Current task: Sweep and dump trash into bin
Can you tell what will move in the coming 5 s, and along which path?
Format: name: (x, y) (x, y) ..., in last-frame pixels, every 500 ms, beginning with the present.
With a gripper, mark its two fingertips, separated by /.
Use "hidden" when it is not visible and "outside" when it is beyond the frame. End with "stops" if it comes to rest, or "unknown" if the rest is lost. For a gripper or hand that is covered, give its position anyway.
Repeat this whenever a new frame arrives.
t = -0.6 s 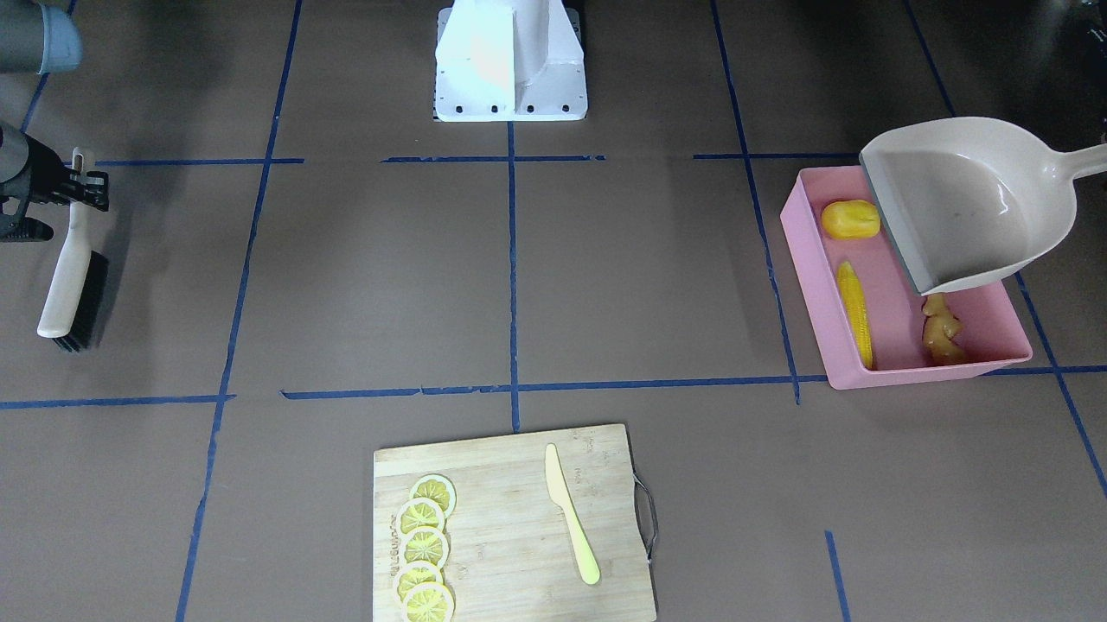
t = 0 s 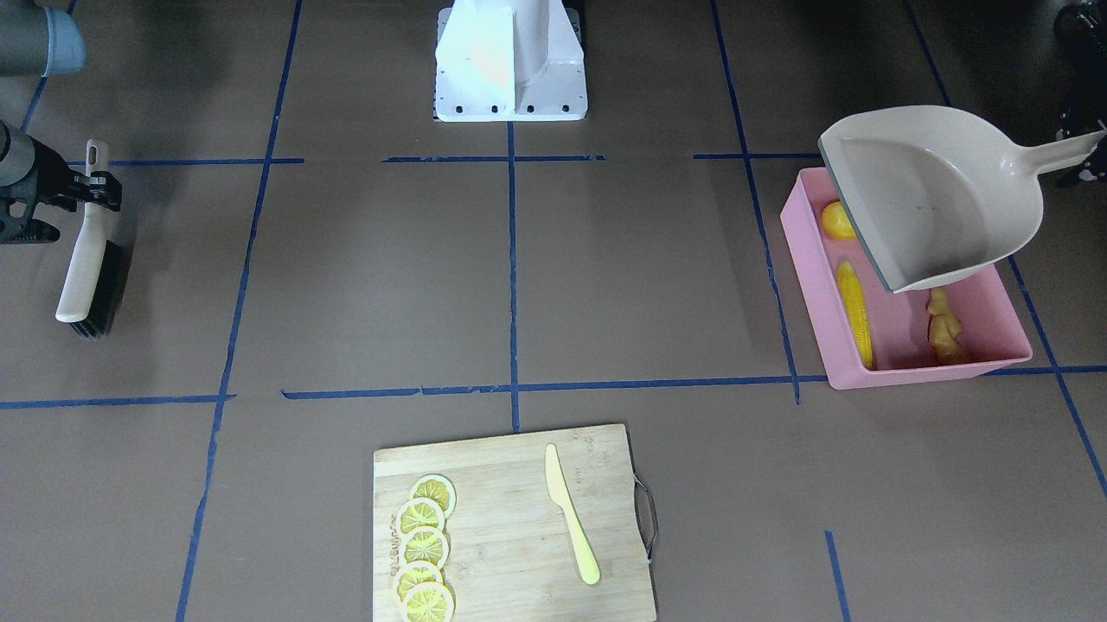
white dustpan: (941, 190) (863, 199) (784, 208) (706, 217) (661, 239) (630, 247) (611, 240) (606, 241) stops
robot's left gripper: (1070, 187)/(1057, 166) (1015, 188)/(1001, 166) (914, 201)/(905, 179) (819, 218)/(812, 198) (753, 256)/(747, 238) (718, 249)/(714, 231) (698, 249)/(695, 232) (690, 254)/(687, 237) (696, 270)/(689, 230) (698, 270)/(689, 220) (711, 212)/(699, 158)
robot's right gripper: (119, 206)/(80, 206) (127, 204)/(63, 205) (88, 208)/(19, 209) (9, 207)/outside outside outside stops

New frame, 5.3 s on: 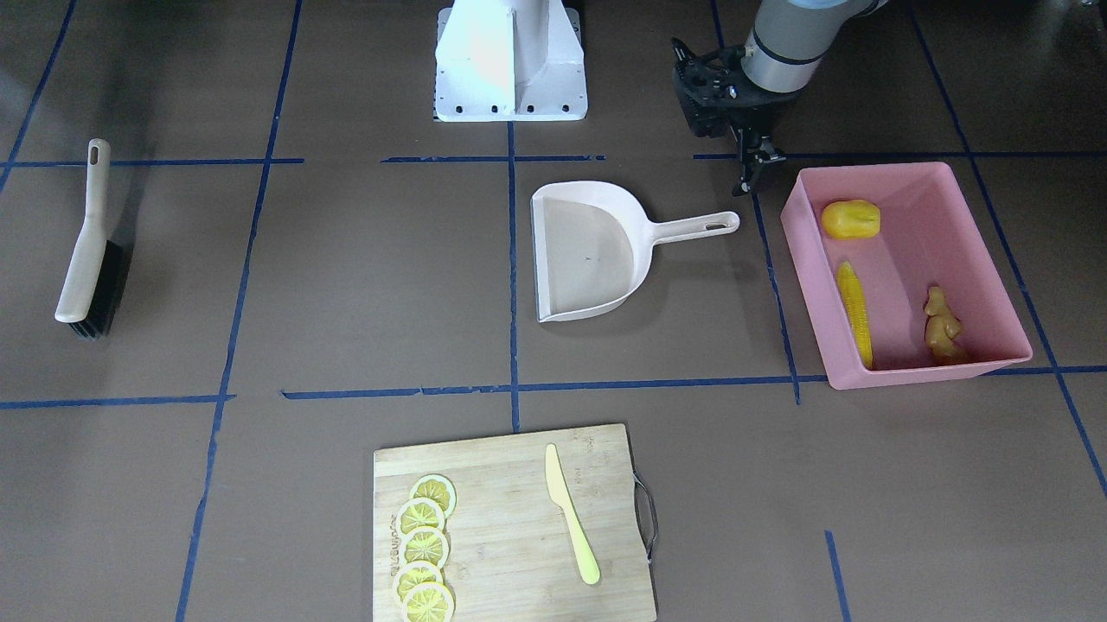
robot's left gripper: (741, 198)/(719, 144) (808, 228)/(766, 176) (950, 268)/(884, 228) outside/(1096, 257) outside outside outside outside stops

